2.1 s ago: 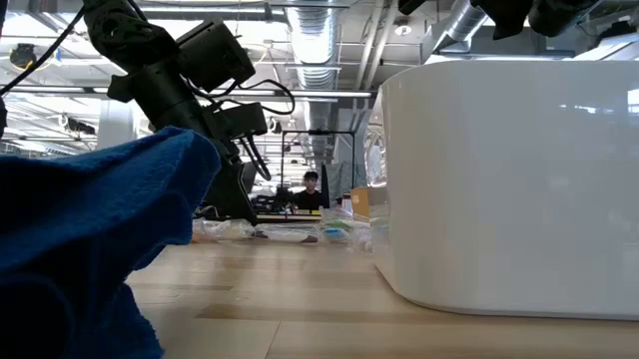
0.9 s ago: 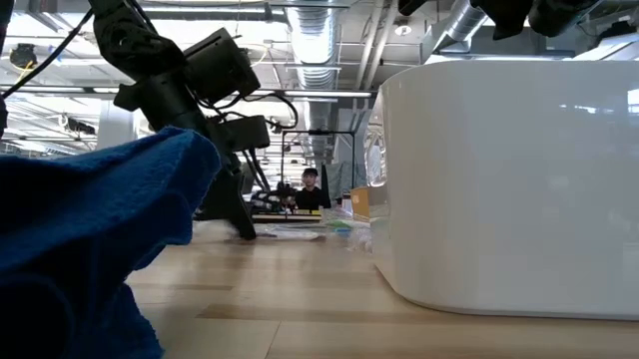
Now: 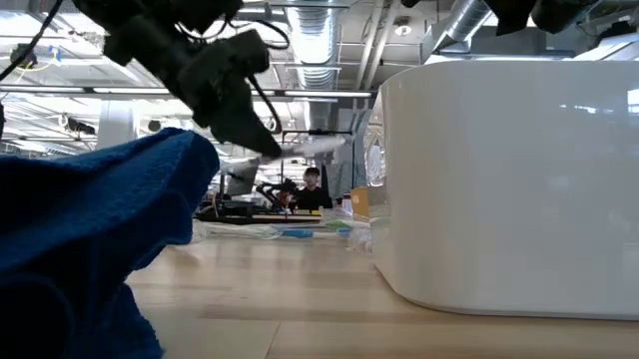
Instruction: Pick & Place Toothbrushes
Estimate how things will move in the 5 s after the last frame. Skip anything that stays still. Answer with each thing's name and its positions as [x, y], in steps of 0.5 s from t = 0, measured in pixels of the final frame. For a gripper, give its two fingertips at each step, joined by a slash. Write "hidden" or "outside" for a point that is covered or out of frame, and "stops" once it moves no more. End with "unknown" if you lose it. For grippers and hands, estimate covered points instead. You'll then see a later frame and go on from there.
wrapped maroon and white toothbrush: [284, 154] [256, 73] [349, 8] hidden hidden hidden hidden hidden hidden hidden hidden
robot's left gripper: [279, 154]/[279, 154] [312, 51]/[312, 51] outside [539, 49]/[539, 49] [517, 133]/[517, 133] [534, 121]/[534, 120] [530, 144]/[535, 141] [522, 148]/[548, 129] [548, 54]/[571, 30] [396, 65]/[405, 60] [329, 117]/[334, 117]
robot's right gripper: outside outside outside outside outside outside outside outside outside outside [441, 5]/[441, 5]

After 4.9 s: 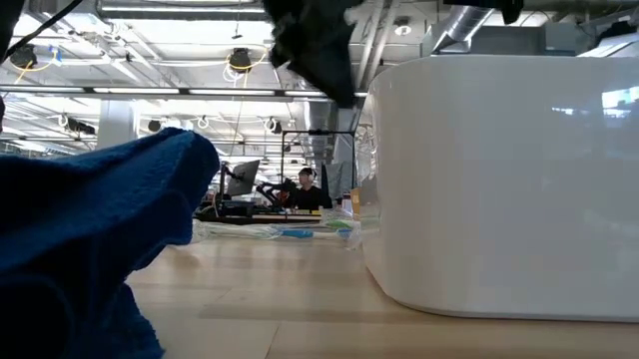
wrapped green toothbrush: [245, 230] [245, 230] [245, 230] [245, 230] [249, 230] [253, 220] [281, 170] [288, 143] [287, 135] stops
robot's left gripper: [347, 105]/[353, 104] [247, 156]/[251, 156] [223, 188]/[227, 188] [209, 225]/[213, 228] [214, 236]/[217, 239] [216, 234]/[216, 234] [262, 180]/[262, 180] [277, 148]/[277, 148] [284, 139]/[284, 139] stops
robot's right gripper: [443, 1]/[443, 1] [431, 8]/[431, 8] [415, 28]/[415, 28] [415, 25]/[415, 25] [415, 25]/[415, 25] [414, 22]/[414, 22] [381, 58]/[377, 63] [352, 99]/[341, 107] [329, 121]/[322, 126] [335, 140]/[330, 144] [333, 141]/[331, 143]

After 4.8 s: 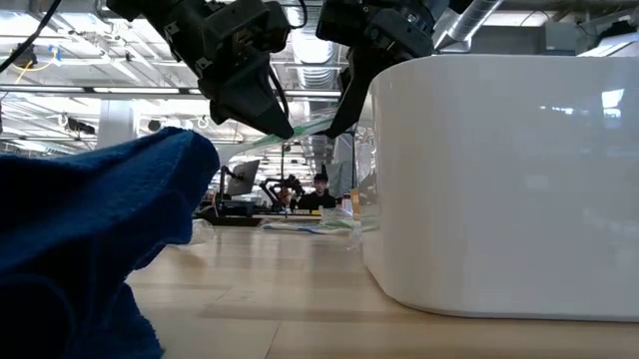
wrapped green toothbrush: [287, 135] [287, 134] [288, 130] [296, 111] hidden hidden hidden hidden hidden hidden hidden
robot's left gripper: [289, 137]/[290, 137] [288, 139]/[290, 136] [302, 81]/[304, 75] outside [272, 1]/[272, 0] outside outside outside outside stops
robot's right gripper: [334, 141]/[330, 144] [335, 144]/[335, 144] [333, 146]/[332, 146] [340, 112]/[340, 112] [394, 123]/[395, 123] [421, 149]/[422, 149] [436, 160]/[437, 160] [423, 186]/[424, 186] [427, 192]/[428, 191] [409, 167]/[412, 167] [392, 186]/[392, 186]

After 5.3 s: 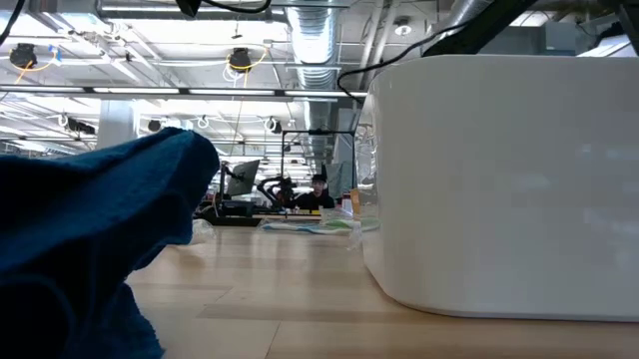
robot's right gripper: [390, 201]/[390, 201] [390, 210]/[390, 210] [386, 198]/[386, 198] [379, 186]/[379, 186] [373, 130]/[373, 130] [365, 73]/[365, 73] [361, 8]/[361, 8] [421, 20]/[421, 20] [566, 42]/[566, 42] [488, 44]/[488, 44] [441, 82]/[441, 82]

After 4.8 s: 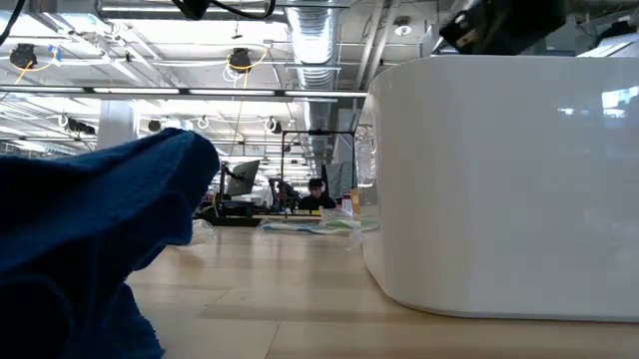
robot's left gripper: outside outside outside [259, 2]/[259, 1] [297, 106]/[297, 106] [305, 150]/[309, 147] [319, 198]/[330, 195] [304, 223]/[304, 223] [302, 231]/[302, 231] [305, 236]/[305, 236] [307, 240]/[307, 240]
robot's right gripper: [475, 84]/[475, 84] [416, 87]/[416, 87] [378, 54]/[378, 54] [357, 67]/[357, 67] [373, 56]/[373, 56] [383, 41]/[383, 41] [384, 42]/[384, 42] [385, 46]/[385, 46] [386, 47]/[386, 47] [388, 52]/[388, 52] [389, 56]/[389, 56]

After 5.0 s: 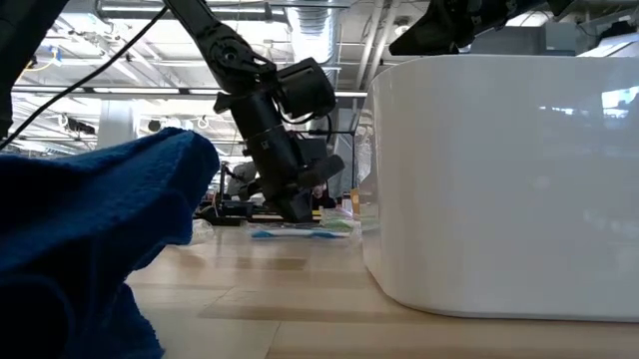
wrapped blue and white toothbrush: [300, 233] [302, 233] [302, 233] [302, 233] [302, 233] [302, 233] [304, 213] [315, 137] [321, 54] hidden hidden
robot's left gripper: [307, 240]/[307, 240] [295, 192]/[295, 192] [267, 199]/[276, 196] [290, 211]/[302, 208] [285, 237]/[297, 240] [290, 238]/[291, 238] [294, 223]/[295, 224] [306, 144]/[307, 143] [302, 66]/[303, 65] outside outside
robot's right gripper: [389, 56]/[389, 56] [389, 55]/[389, 55] [389, 55]/[389, 55] [389, 55]/[389, 55] [389, 55]/[389, 55] [389, 55]/[389, 55] [389, 54]/[389, 54] [389, 54]/[389, 54] [389, 54]/[389, 54] [382, 37]/[382, 37] outside

